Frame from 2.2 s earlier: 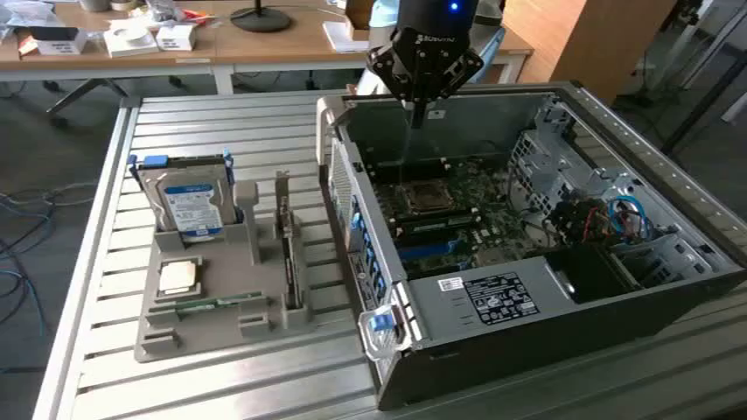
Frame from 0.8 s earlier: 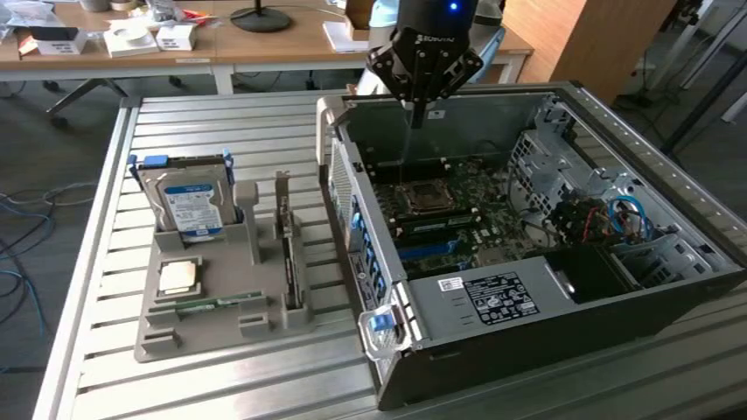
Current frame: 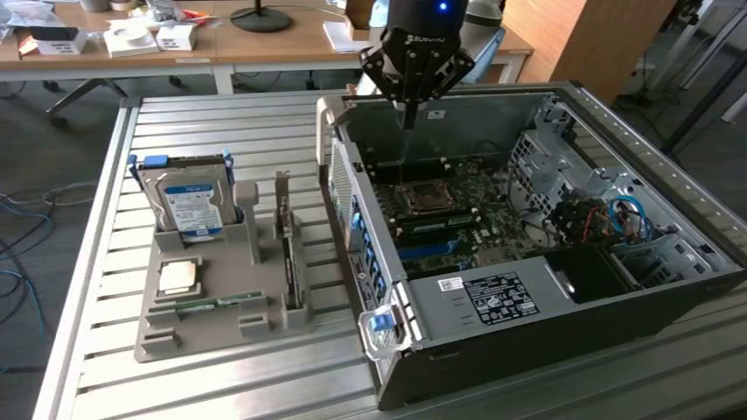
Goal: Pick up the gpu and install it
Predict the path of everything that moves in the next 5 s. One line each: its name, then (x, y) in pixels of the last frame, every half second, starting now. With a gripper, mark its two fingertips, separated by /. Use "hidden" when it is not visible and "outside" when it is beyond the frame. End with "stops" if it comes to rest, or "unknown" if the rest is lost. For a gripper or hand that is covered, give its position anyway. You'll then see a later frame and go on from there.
gripper: (406, 123)/(405, 123) (398, 123)/(397, 123) (389, 124)/(388, 124) (380, 125)/(379, 125) (370, 126)/(370, 126) (360, 127)/(360, 127) (351, 128)/(350, 128) (339, 130)/(338, 130) (329, 131)/(328, 131) (318, 132)/(318, 132) (308, 133)/(307, 133)

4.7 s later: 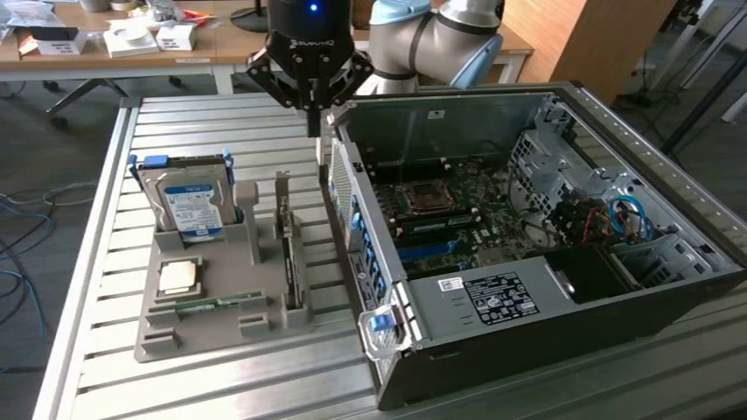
gripper: (314, 132)/(314, 132) (304, 134)/(303, 134) (294, 134)/(293, 134) (287, 135)/(287, 135) (287, 135)/(287, 135) (287, 137)/(287, 137) (285, 142)/(285, 142) (284, 147)/(283, 147) (284, 152)/(283, 152) (284, 158)/(283, 158) (284, 162)/(284, 162)

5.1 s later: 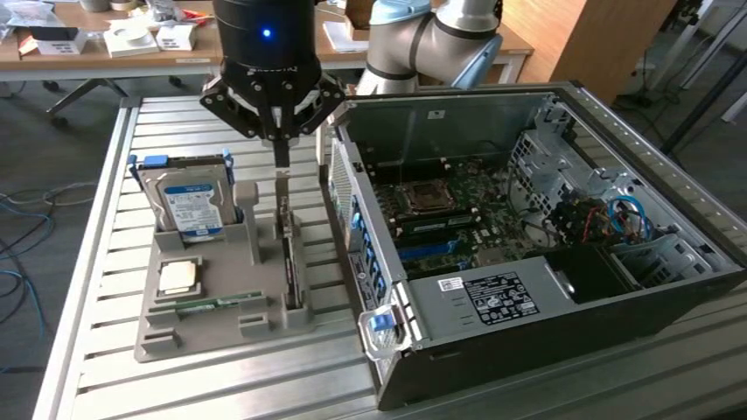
gripper: (284, 163)/(284, 163) (284, 165)/(284, 165) (284, 165)/(284, 165) (284, 165)/(284, 165) (286, 165)/(282, 165) (296, 164)/(272, 166) (299, 164)/(269, 166) (299, 168)/(269, 170) (300, 173)/(270, 176) (300, 178)/(271, 181) (300, 183)/(271, 185)

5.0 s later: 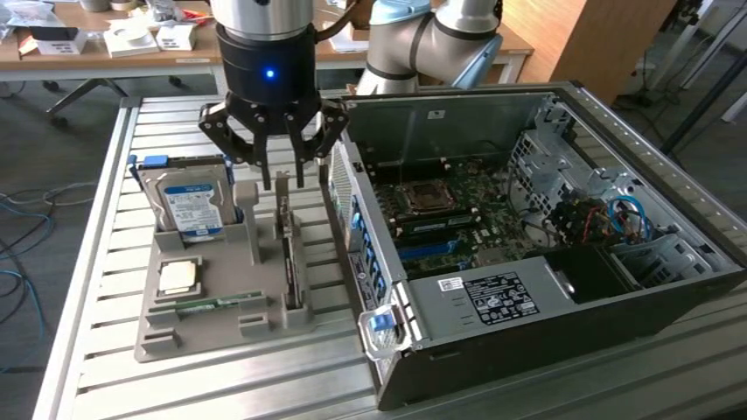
gripper: (300, 183)/(271, 185) (301, 187)/(272, 189) (301, 190)/(272, 193) (301, 194)/(273, 196) (301, 197)/(273, 200) (301, 201)/(274, 203) (302, 204)/(275, 207) (302, 208)/(275, 210) (302, 211)/(275, 214) (302, 214)/(276, 217) (303, 217)/(276, 220)

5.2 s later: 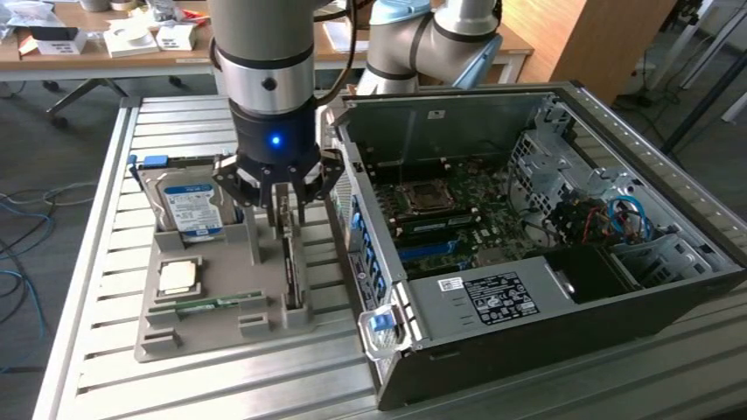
gripper: (303, 218)/(276, 221) (303, 221)/(277, 224) (303, 223)/(277, 226) (303, 224)/(277, 227) (303, 225)/(278, 228) (304, 229)/(278, 231) (304, 231)/(278, 233) (305, 234)/(279, 237) (305, 237)/(279, 240) (305, 240)/(280, 243) (305, 243)/(280, 246)

